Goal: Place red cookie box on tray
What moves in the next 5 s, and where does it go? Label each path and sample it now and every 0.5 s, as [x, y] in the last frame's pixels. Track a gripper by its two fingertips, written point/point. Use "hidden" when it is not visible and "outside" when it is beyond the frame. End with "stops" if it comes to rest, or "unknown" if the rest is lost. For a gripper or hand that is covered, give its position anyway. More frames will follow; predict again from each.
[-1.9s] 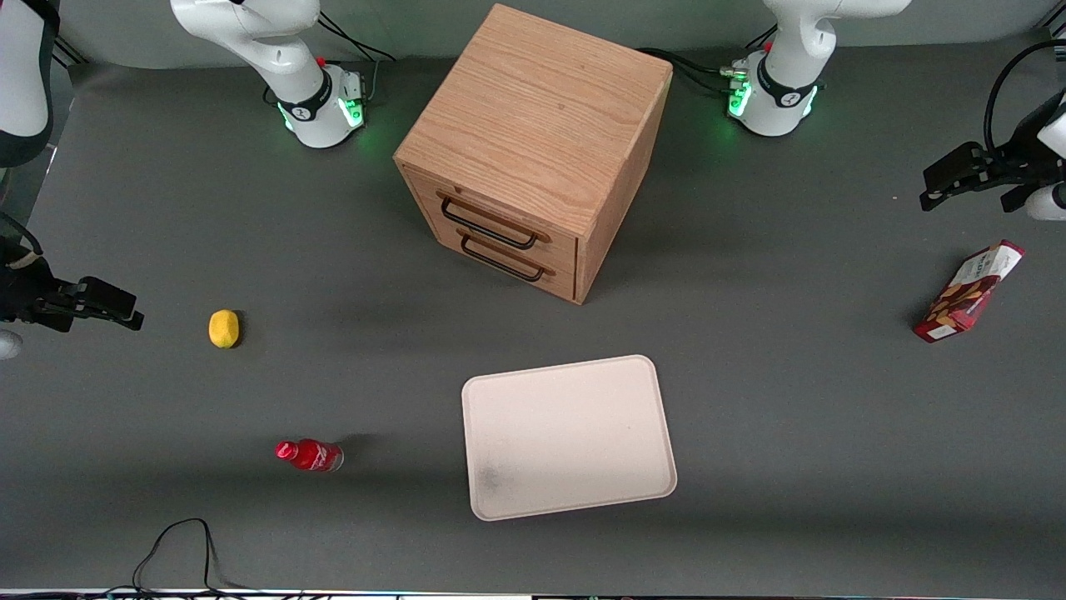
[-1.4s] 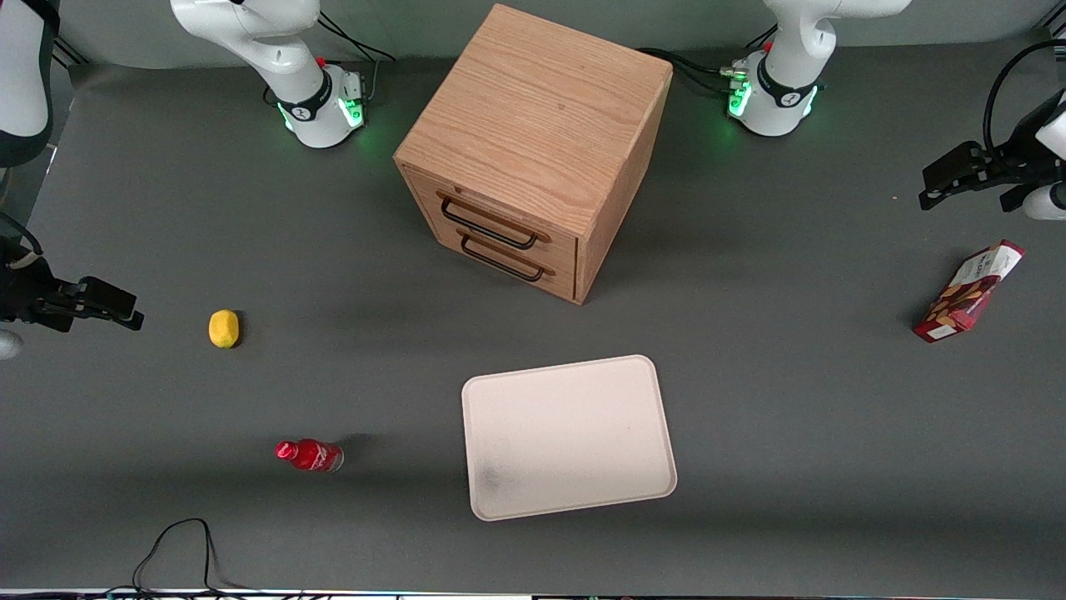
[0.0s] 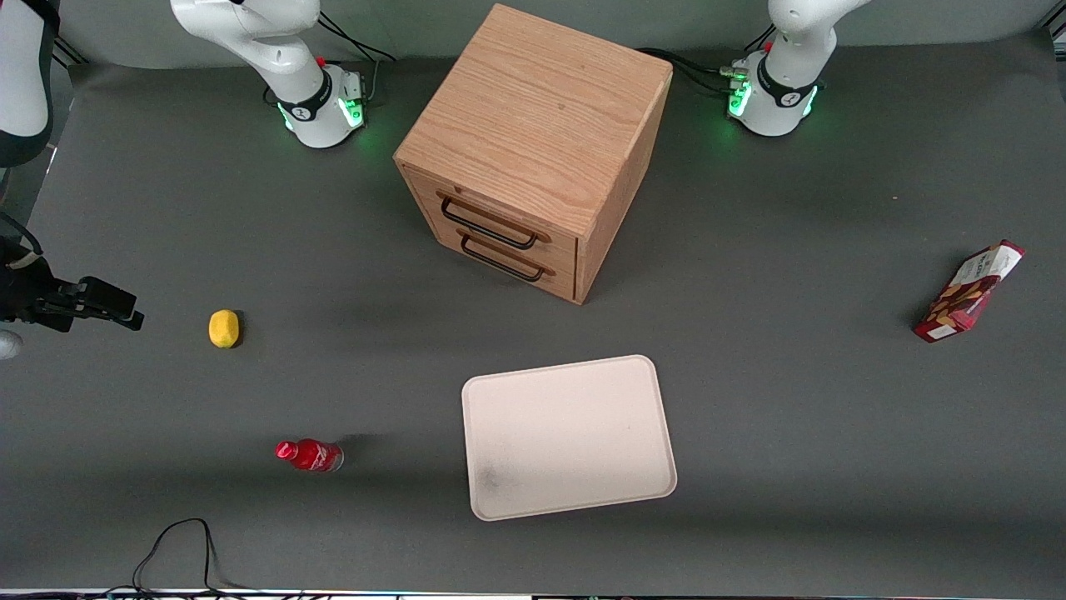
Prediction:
red cookie box: [968, 292] [968, 292] [968, 292] [968, 292] [968, 292] [968, 292] [968, 292] [968, 292] [970, 290] [987, 282] [1056, 245]
gripper: outside outside outside outside [1017, 223]/outside [991, 247]/[1042, 271] [965, 267]/[1012, 291] [946, 278]/[986, 301] [967, 290]/[980, 298] [990, 285]/[992, 286] outside

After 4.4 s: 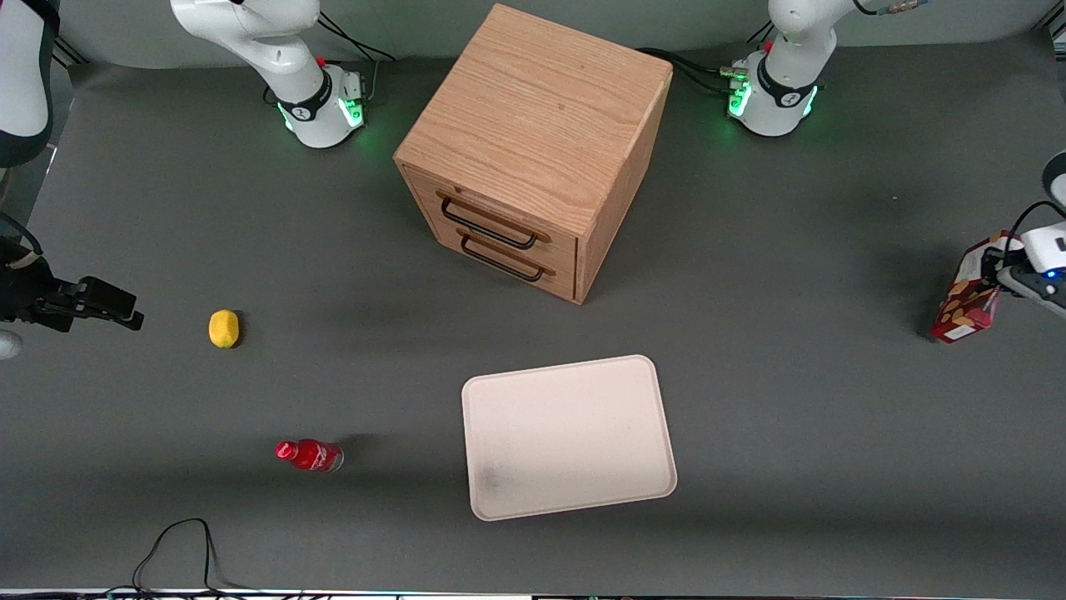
red cookie box: [978, 287] [1047, 250] hidden [1064, 208] [993, 247] [830, 281] [713, 313] [693, 343] [671, 388] [657, 407] [648, 412]
gripper: [983, 288]/[985, 289] [1064, 246]/outside outside outside [1009, 253]/[1012, 253] [833, 287]/[835, 287] [710, 318]/[713, 318] [694, 351]/[697, 351] [676, 394]/[678, 394] [662, 413]/[663, 413] [653, 420]/[655, 419]

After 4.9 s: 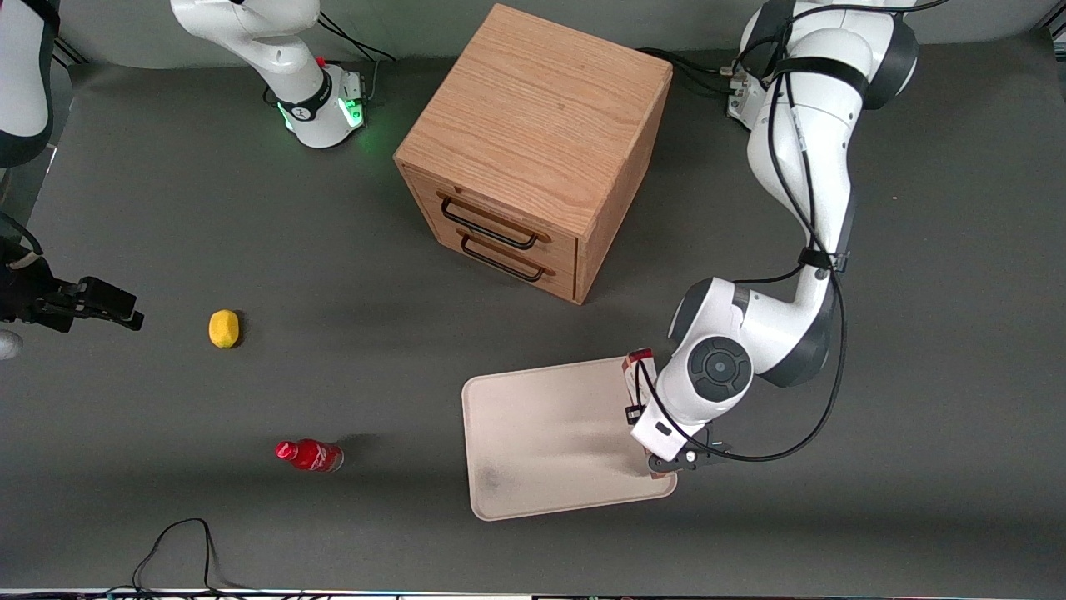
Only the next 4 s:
gripper: [655, 419]/[657, 418] [644, 419]/[647, 418] [626, 422]/[667, 416] [659, 379]/[718, 370] [851, 267]/[929, 257] [987, 226]/outside [950, 239]/[1032, 239] [944, 230]/[1023, 230] [940, 221]/[1019, 221]

